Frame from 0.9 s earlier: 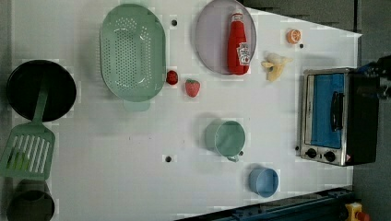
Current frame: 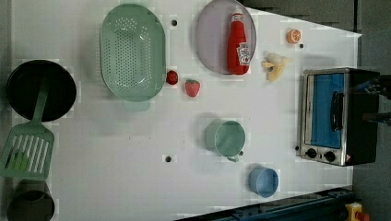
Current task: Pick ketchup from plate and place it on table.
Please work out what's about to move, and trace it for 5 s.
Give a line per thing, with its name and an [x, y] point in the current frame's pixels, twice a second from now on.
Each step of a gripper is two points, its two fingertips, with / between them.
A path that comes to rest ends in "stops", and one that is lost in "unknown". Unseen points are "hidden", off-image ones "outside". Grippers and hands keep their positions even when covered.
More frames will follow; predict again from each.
red ketchup bottle: [238, 43] [238, 43] [238, 43] [238, 43] [238, 42] [237, 40] [235, 38] [249, 34] [273, 27] [324, 33] [333, 70]
black robot gripper: [350, 90]/[363, 117] [307, 83]/[324, 102] [267, 74]/[288, 86] [256, 56]/[278, 61] [236, 49]/[256, 53] [231, 47]/[251, 51] [227, 46]/[246, 49] [238, 42]/[258, 45] [260, 35]/[282, 38] [307, 40]/[331, 44] [318, 77]/[342, 80]

